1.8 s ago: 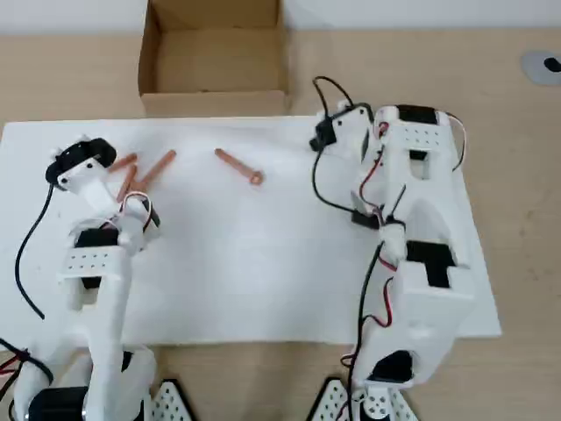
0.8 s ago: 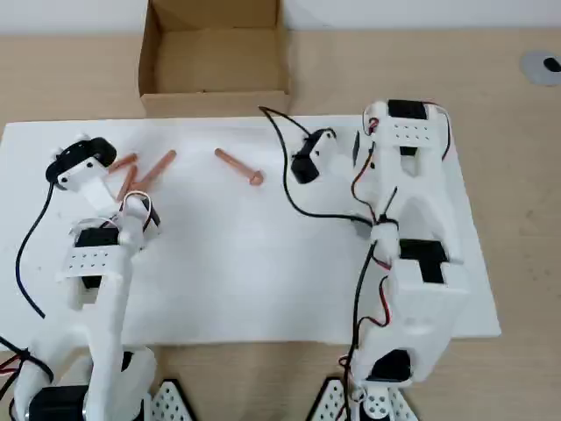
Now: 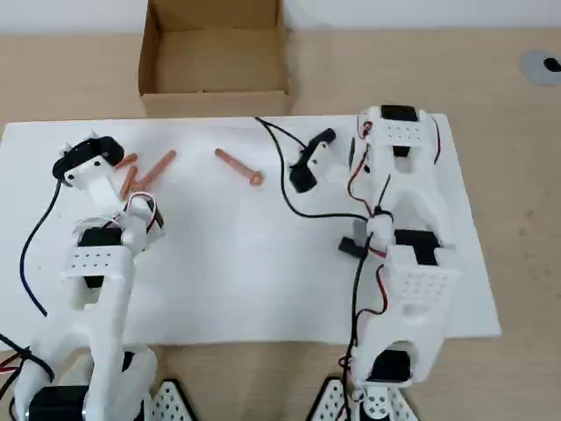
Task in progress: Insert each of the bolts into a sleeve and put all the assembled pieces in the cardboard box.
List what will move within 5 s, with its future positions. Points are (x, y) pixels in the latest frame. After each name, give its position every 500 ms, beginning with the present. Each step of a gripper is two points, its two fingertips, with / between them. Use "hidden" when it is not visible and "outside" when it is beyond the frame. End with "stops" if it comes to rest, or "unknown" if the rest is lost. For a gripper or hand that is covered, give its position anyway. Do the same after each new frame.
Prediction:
black sleeve: (352, 247) (352, 247) (352, 247) (349, 254) (342, 266) (345, 257) (349, 247) (334, 253) (319, 264) (316, 267) hidden
black sleeve: hidden hidden hidden hidden hidden hidden hidden (450, 176) (481, 168) (530, 155) hidden
black sleeve: hidden hidden hidden hidden hidden hidden hidden (456, 159) (487, 154) (538, 144) hidden
right gripper: (357, 239)/(380, 195) (350, 242)/(375, 198) (345, 245)/(369, 201) (339, 252)/(366, 208) (327, 263)/(361, 219) (327, 250)/(360, 208) (328, 236)/(359, 197) (328, 238)/(357, 198) (311, 248)/(341, 213) (303, 244)/(337, 218) (304, 239)/(337, 216)

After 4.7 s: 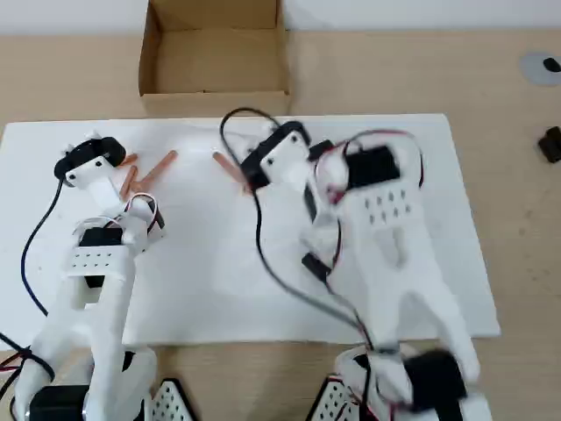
black sleeve: (316, 267) hidden hidden (316, 267) (316, 267) (317, 268) (318, 271) (314, 296) stops
black sleeve: (550, 150) hidden hidden hidden hidden hidden hidden hidden hidden (559, 143) (550, 148)
right gripper: (306, 239)/(341, 216) (303, 240)/(335, 216) (299, 241)/(329, 217) (302, 244)/(332, 219) (306, 249)/(337, 227) (305, 256)/(337, 237) (302, 265)/(335, 244) (297, 230)/(329, 211) (293, 257)/(326, 237) (287, 279)/(319, 259) (286, 286)/(319, 265)

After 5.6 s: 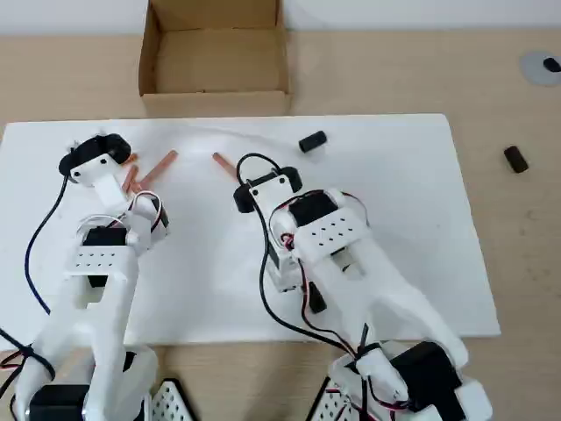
black sleeve: (314, 296) (314, 296) (300, 310) (299, 310) (297, 309) hidden hidden hidden hidden hidden hidden
black sleeve: (516, 159) (481, 168) (466, 174) stops
left gripper: (119, 196)/(128, 193) (119, 196)/(128, 193) (119, 196)/(128, 193) (119, 196)/(128, 193) (119, 196)/(128, 193) (119, 196)/(128, 193) (119, 196)/(128, 193) (119, 184)/(135, 182) (119, 172)/(142, 171) (119, 169)/(144, 175) (124, 170)/(151, 176)
right gripper: (294, 286)/(328, 269) (301, 294)/(340, 282) (288, 313)/(322, 295) (286, 314)/(314, 299) (286, 314)/(308, 302) (294, 281)/(315, 273) (307, 227)/(327, 223) (312, 217)/(332, 213) (317, 207)/(337, 203) (319, 203)/(339, 199) (319, 203)/(339, 199)

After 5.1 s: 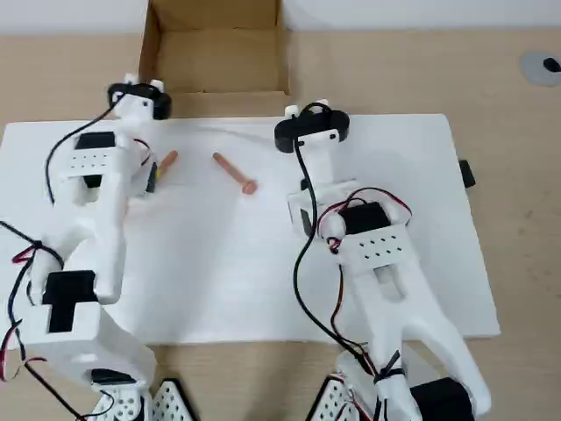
copper-colored bolt: (157, 174) (163, 175) (162, 168) (161, 162) (165, 177) (174, 206) (182, 236) (181, 233) (179, 224) stops
left gripper: (125, 170)/(153, 175) (144, 164)/(173, 168) (146, 162)/(170, 165) (148, 160)/(168, 163) (152, 174)/(167, 181) (158, 200)/(167, 212) (164, 226)/(167, 243) (159, 214)/(177, 230) (153, 199)/(185, 215) (156, 205)/(169, 236) (159, 212)/(154, 257)
right gripper: (319, 203)/(339, 199) (319, 203)/(339, 199) (319, 203)/(339, 199) (319, 203)/(339, 199) (323, 195)/(343, 191) (330, 182)/(350, 178) (336, 169)/(357, 165) stops

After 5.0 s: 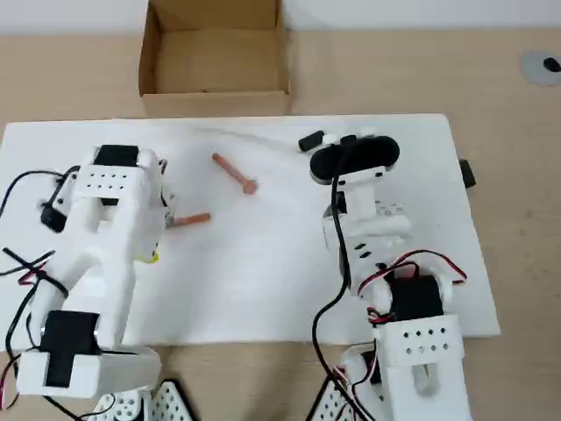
black sleeve: hidden hidden hidden hidden hidden hidden (307, 171) (292, 183) (291, 183) (291, 188) (295, 189)
black sleeve: hidden hidden hidden hidden (559, 139) (539, 144) (514, 150) (484, 156) (473, 159) stops
copper-colored bolt: (179, 224) (179, 224) (179, 224) (179, 224) (166, 173) (142, 139) (117, 110) (165, 115) (175, 216) (174, 237) (175, 236)
left gripper: (159, 212)/(154, 257) (158, 214)/(155, 250) (157, 216)/(156, 242) (156, 218)/(157, 235) (133, 175)/(140, 165) (109, 132)/(127, 120) (84, 90)/(116, 81) (130, 93)/(161, 87) (157, 191)/(178, 192) (165, 214)/(183, 217) (170, 212)/(189, 216)
right gripper: (338, 168)/(359, 164) (338, 168)/(359, 164) (338, 168)/(359, 164) (338, 168)/(359, 164) (338, 168)/(359, 164) (318, 169)/(340, 159) (293, 169)/(315, 153) (280, 181)/(300, 165) (279, 181)/(299, 166) (279, 186)/(299, 171) (283, 188)/(303, 173)

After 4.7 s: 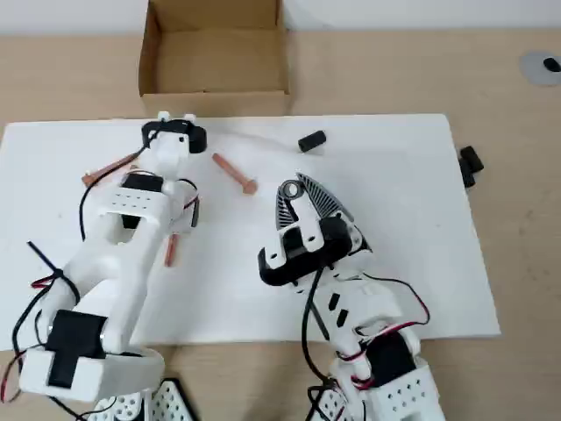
black sleeve: (291, 190) (297, 189) (304, 187) (316, 181) (329, 174) (295, 206) (252, 225) (244, 233) (244, 239) stops
copper-colored bolt: (174, 236) (177, 237) (180, 238) (173, 185) (162, 120) (174, 146) (181, 197) (197, 198) (219, 198) (228, 201) (229, 205)
left gripper: (167, 213)/(186, 217) (172, 212)/(191, 215) (176, 211)/(196, 214) (163, 165)/(184, 165) (146, 109)/(168, 103) (148, 127)/(170, 121) (155, 179)/(181, 175) (180, 184)/(205, 187) (206, 187)/(231, 194) (216, 191)/(241, 198) (217, 196)/(241, 199)
right gripper: (279, 189)/(299, 174) (285, 187)/(306, 172) (292, 185)/(312, 171) (302, 178)/(324, 165) (314, 169)/(337, 157) (279, 206)/(302, 193) (235, 229)/(260, 214) (227, 237)/(251, 221) (230, 245)/(252, 228) stops

